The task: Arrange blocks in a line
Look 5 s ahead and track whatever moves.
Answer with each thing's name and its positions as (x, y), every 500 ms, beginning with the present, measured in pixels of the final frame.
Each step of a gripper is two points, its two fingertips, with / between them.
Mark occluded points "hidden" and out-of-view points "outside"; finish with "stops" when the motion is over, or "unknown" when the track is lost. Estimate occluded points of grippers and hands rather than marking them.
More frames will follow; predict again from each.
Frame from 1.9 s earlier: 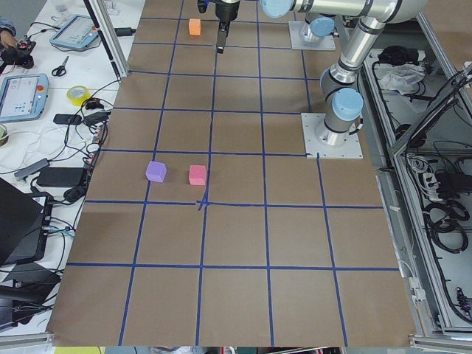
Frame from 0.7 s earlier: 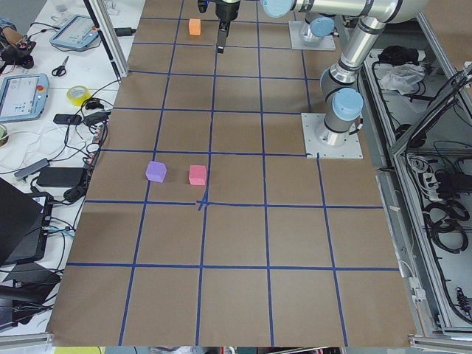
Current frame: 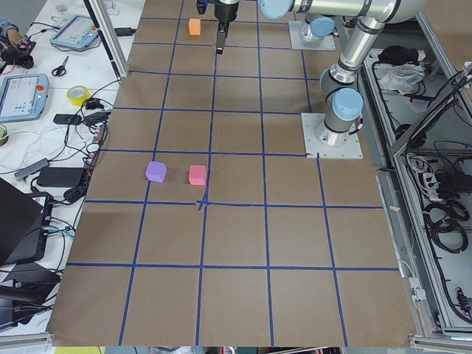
orange block: (195, 27) (195, 27) (195, 27) (195, 27) (195, 27) (195, 27) (195, 27) (195, 27) (195, 27) (192, 32) (190, 36)
left gripper: outside outside outside outside outside outside (193, 24)/(194, 18) (192, 27)/(193, 21) (192, 30)/(193, 24) (189, 35)/(190, 28) (187, 39)/(188, 33)

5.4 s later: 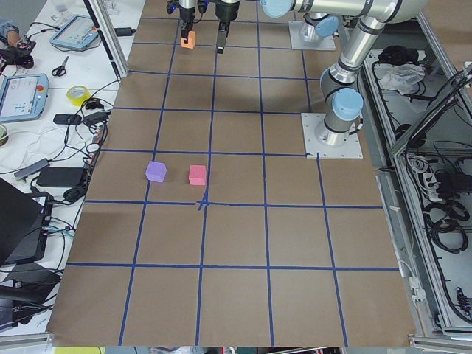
orange block: (188, 40) (189, 54) (189, 69) (189, 77) (189, 78) (189, 79) (189, 79) (189, 79) (189, 79) (189, 79) (187, 83)
left gripper: (185, 43)/(186, 36) (186, 58)/(187, 51) (187, 72)/(188, 65) (187, 78)/(188, 71) (186, 76)/(187, 68) outside outside outside outside outside outside
right gripper: (220, 53)/(221, 46) (220, 54)/(221, 47) (220, 55)/(221, 47) (218, 57)/(220, 50) (215, 60)/(217, 53) (207, 64)/(208, 57) (194, 69)/(195, 62) (189, 73)/(191, 66) (185, 78)/(187, 70) (184, 80)/(186, 73) (181, 85)/(182, 77)

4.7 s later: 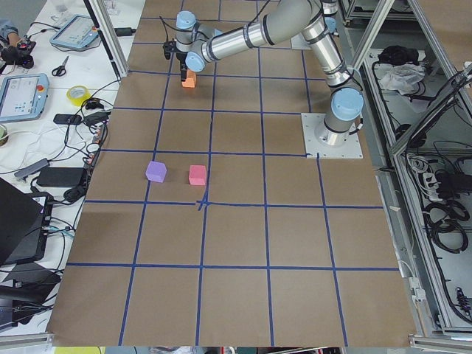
orange block: (189, 79) (185, 85) (182, 92) (179, 106) (176, 148) (176, 167) (176, 170) stops
right gripper: (184, 81)/(185, 74) (179, 88)/(181, 80) (175, 94)/(176, 86) (170, 109)/(172, 100) (164, 151)/(168, 141) (162, 171)/(166, 160) (163, 174)/(166, 164) (164, 178)/(167, 167) (167, 170)/(170, 160) (170, 160)/(174, 150) (178, 142)/(181, 132)

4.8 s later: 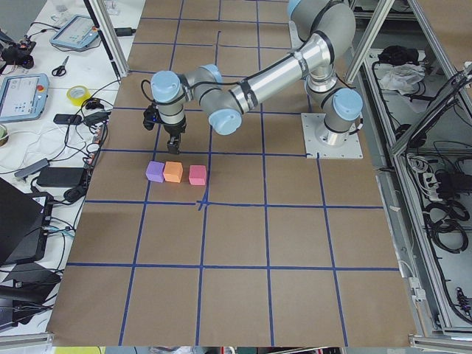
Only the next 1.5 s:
right gripper: (173, 153)/(176, 143) (190, 115)/(192, 106) (207, 77)/(208, 69) (220, 47)/(221, 40)

